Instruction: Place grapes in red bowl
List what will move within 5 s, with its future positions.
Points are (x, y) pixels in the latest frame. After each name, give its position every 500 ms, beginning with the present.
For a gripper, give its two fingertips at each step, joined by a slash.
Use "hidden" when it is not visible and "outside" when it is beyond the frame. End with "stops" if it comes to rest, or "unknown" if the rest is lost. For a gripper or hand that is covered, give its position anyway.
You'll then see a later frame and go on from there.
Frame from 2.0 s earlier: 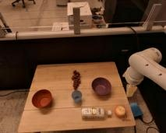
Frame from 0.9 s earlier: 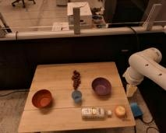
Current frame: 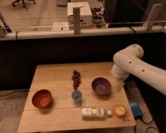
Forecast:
robot's right gripper: (117, 91)/(111, 73) (107, 87)/(101, 70) (99, 83)/(92, 67) (93, 79)/(86, 63) (88, 76)/(80, 61) (84, 74)/(76, 59) (81, 72)/(72, 59) (79, 72)/(70, 59) (76, 72)/(67, 59) (75, 72)/(66, 60) (75, 73)/(66, 61)

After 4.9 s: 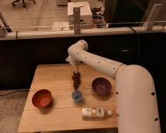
robot's right gripper: (75, 72)/(66, 61) (76, 73)/(66, 62) (75, 75)/(66, 64) (75, 77)/(65, 66) (75, 79)/(65, 68) stops

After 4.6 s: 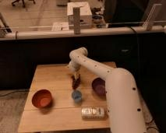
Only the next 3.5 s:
robot's right gripper: (76, 79)/(66, 69) (76, 79)/(66, 69) (75, 86)/(64, 76) (75, 87)/(63, 77) (77, 86)/(65, 77) (80, 88)/(67, 79) (82, 89)/(70, 80) (81, 89)/(69, 81)

